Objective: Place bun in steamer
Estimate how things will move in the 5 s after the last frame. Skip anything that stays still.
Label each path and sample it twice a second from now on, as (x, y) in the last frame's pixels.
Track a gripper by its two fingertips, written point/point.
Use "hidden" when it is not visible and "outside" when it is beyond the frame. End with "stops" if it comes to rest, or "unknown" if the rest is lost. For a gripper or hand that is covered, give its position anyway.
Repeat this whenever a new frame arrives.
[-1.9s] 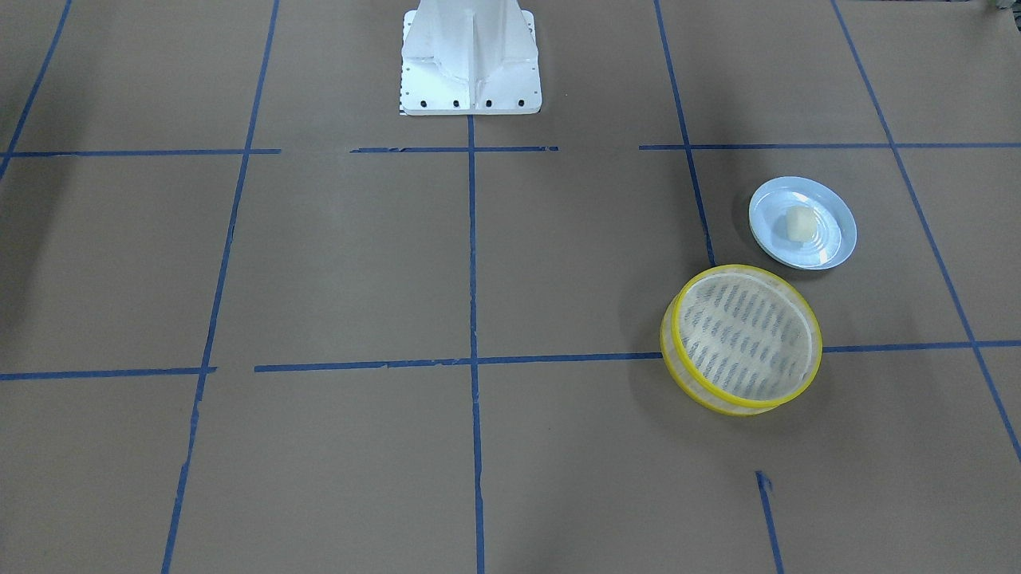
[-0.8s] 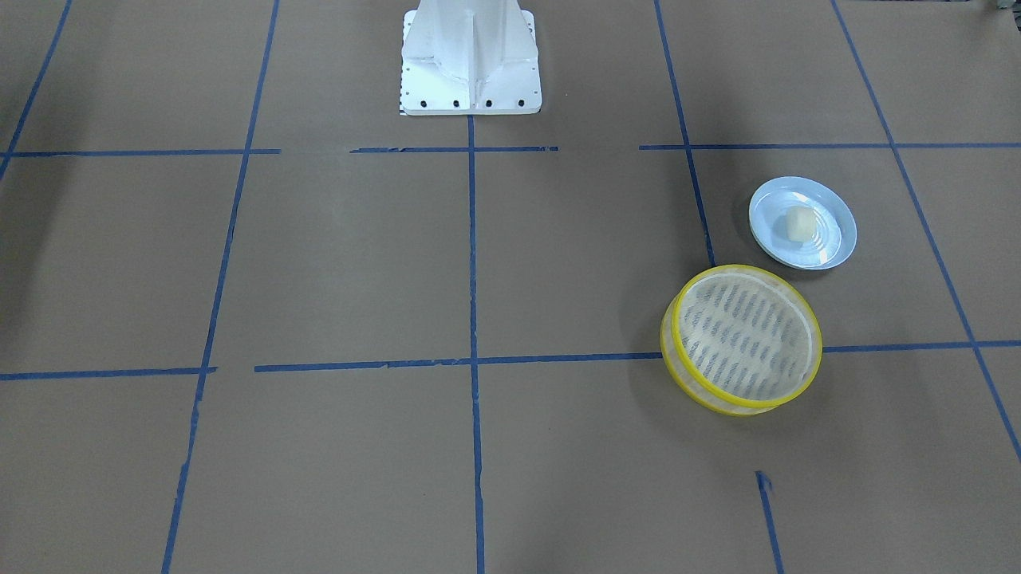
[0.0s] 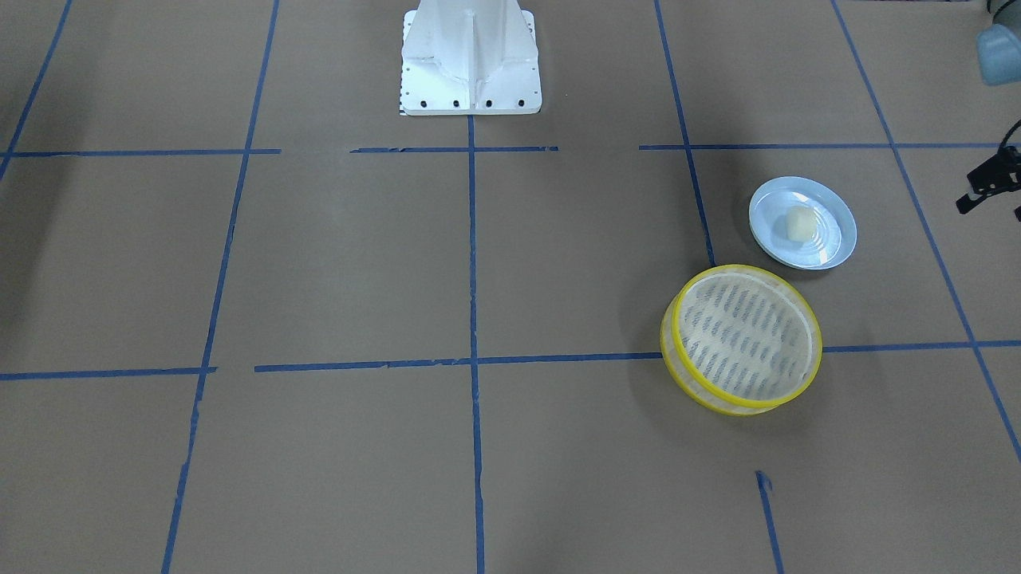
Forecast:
white bun: (802, 223) (802, 223) (802, 223) (802, 223) (802, 223) (802, 224) (802, 224) (797, 238) (784, 276) (770, 314) (758, 338)
robot's left gripper: (1016, 217)/(962, 209) (915, 231)/(861, 226) (849, 226)/(798, 223) (823, 224)/(775, 223) (816, 232)/(772, 230) (809, 234)/(781, 232) (809, 233)/(785, 232) (802, 230)/(785, 229) (824, 248)/(811, 246) (793, 313)/(779, 314) (751, 342)/(736, 344)

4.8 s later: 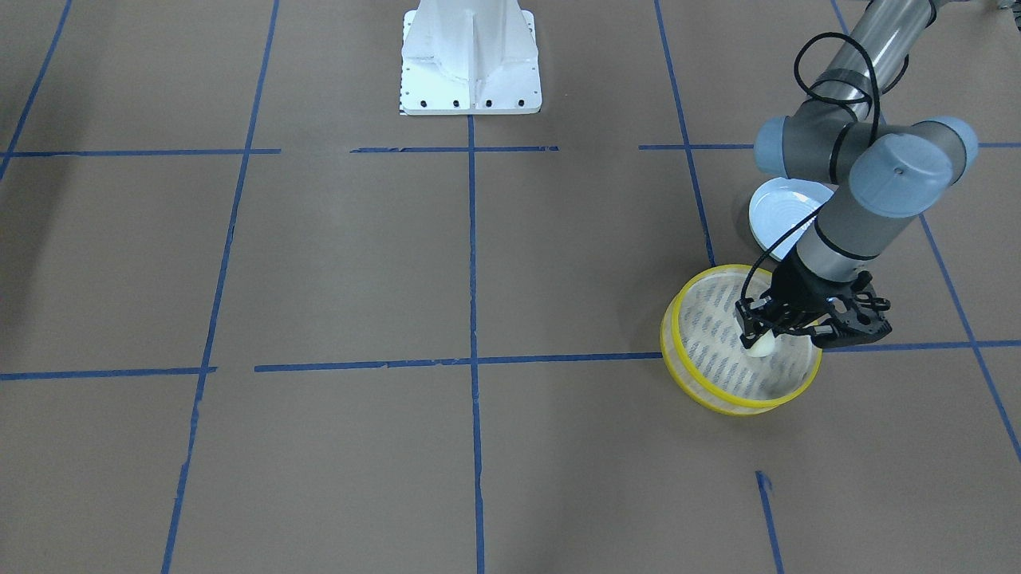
white bun: (761, 340) (753, 335) (745, 330) stops
robot's left gripper: (763, 342)/(747, 344) (746, 339)/(730, 341) (749, 336)/(733, 338) (751, 334)/(734, 338) (756, 332)/(729, 337) (780, 318)/(726, 325) (908, 286)/(844, 282) outside/(1016, 196) outside stops

